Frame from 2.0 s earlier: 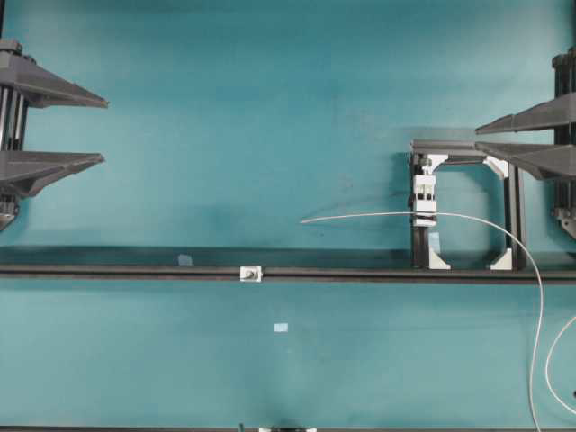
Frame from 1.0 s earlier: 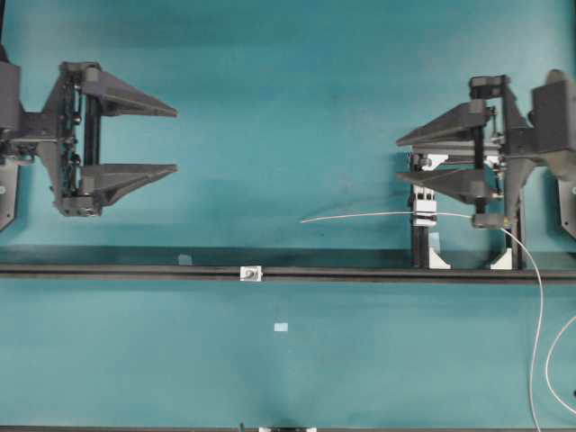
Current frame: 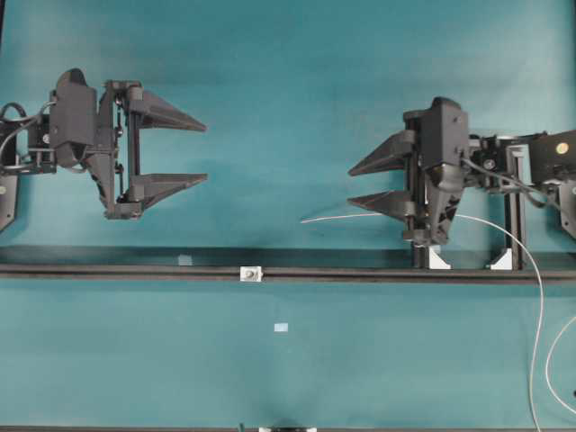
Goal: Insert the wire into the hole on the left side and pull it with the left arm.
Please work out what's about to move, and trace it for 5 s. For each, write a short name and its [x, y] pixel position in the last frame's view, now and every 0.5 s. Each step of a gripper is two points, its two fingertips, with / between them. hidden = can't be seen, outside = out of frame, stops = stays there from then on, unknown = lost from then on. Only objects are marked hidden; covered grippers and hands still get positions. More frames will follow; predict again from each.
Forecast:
robot's left gripper: [206, 131]/[207, 182] [205, 131]/[207, 180] [207, 129]/[209, 179] [206, 121]/[210, 171] [206, 121]/[210, 170] [206, 121]/[210, 170] [206, 121]/[210, 170] [206, 121]/[210, 170] [205, 119]/[209, 169] [192, 114]/[195, 165] [184, 131]/[183, 183]
robot's right gripper: [357, 206]/[360, 170] [352, 215]/[355, 180] [349, 222]/[353, 188] [347, 231]/[351, 196] [345, 232]/[349, 198] [346, 231]/[349, 199] [348, 217]/[348, 214] [348, 217]/[348, 214] [349, 210]/[349, 207] [359, 200]/[359, 197] [356, 200]/[356, 196]

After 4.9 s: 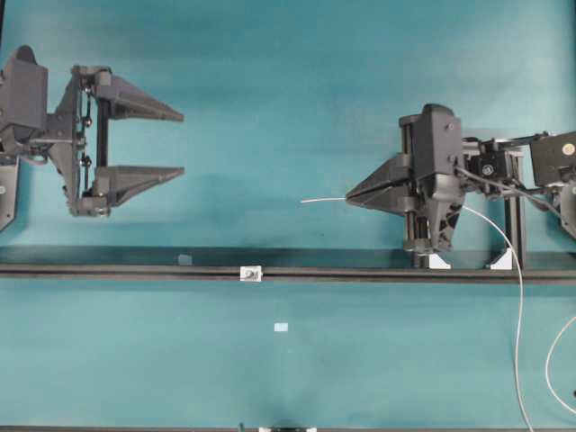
thin white wire: [499, 229] [490, 237] [481, 260] [476, 270] [479, 274] [481, 277] [480, 278] [478, 279] [477, 280] [476, 281] [472, 284]
robot's left gripper: [185, 123]/[185, 175] [174, 149]/[169, 201] [160, 196]/[145, 249] [201, 228]/[188, 277] [217, 243]/[203, 290] [228, 253]/[215, 298] [229, 249]/[217, 295] [232, 245]/[220, 291] stops
robot's right gripper: [358, 198]/[359, 195] [350, 220]/[350, 217] [339, 254]/[339, 250] [332, 267]/[332, 263] [337, 270]/[337, 267] [335, 273]/[336, 270] [331, 274]/[332, 270] [331, 273]/[332, 270] [328, 273]/[329, 270] [327, 276]/[328, 273] [324, 278]/[324, 275]

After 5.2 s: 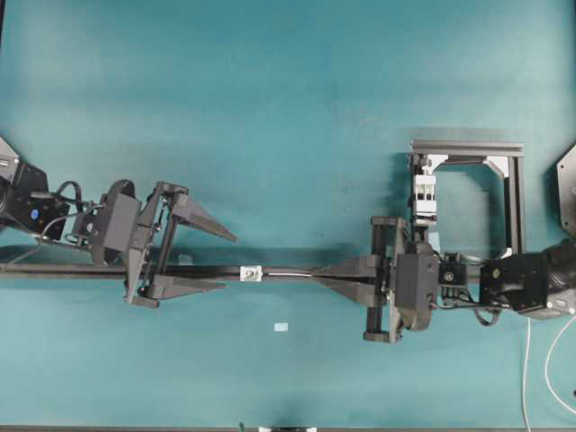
thin white wire: [471, 285] [465, 286] [459, 286] [453, 287] [445, 289] [438, 290] [435, 290] stops
robot's left gripper: [234, 243]/[222, 289] [235, 243]/[223, 290] [235, 243]/[224, 290] [235, 243]/[224, 289] [235, 242]/[224, 288] [235, 242]/[224, 288] [235, 242]/[225, 287] [239, 246]/[229, 291] [236, 260]/[232, 276] [236, 268]/[236, 268] [236, 268]/[236, 268]
robot's right gripper: [320, 280]/[320, 276] [310, 278]/[310, 275] [304, 277]/[304, 274] [295, 276]/[295, 273] [285, 278]/[285, 275] [277, 278]/[277, 274] stops

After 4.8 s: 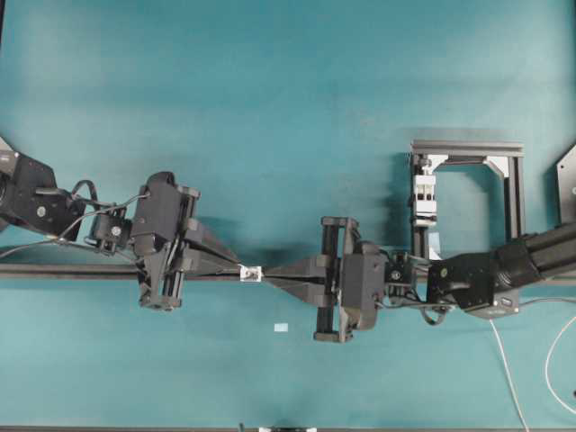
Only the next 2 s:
thin white wire: [434, 290] [432, 284] [399, 290] [369, 298] [353, 305]
robot's left gripper: [236, 268]/[236, 268] [236, 269]/[236, 269] [207, 274]/[207, 274] [171, 268]/[171, 268] [150, 276]/[150, 276]
robot's right gripper: [273, 277]/[273, 274] [270, 297]/[278, 244] [276, 299]/[283, 244] stops

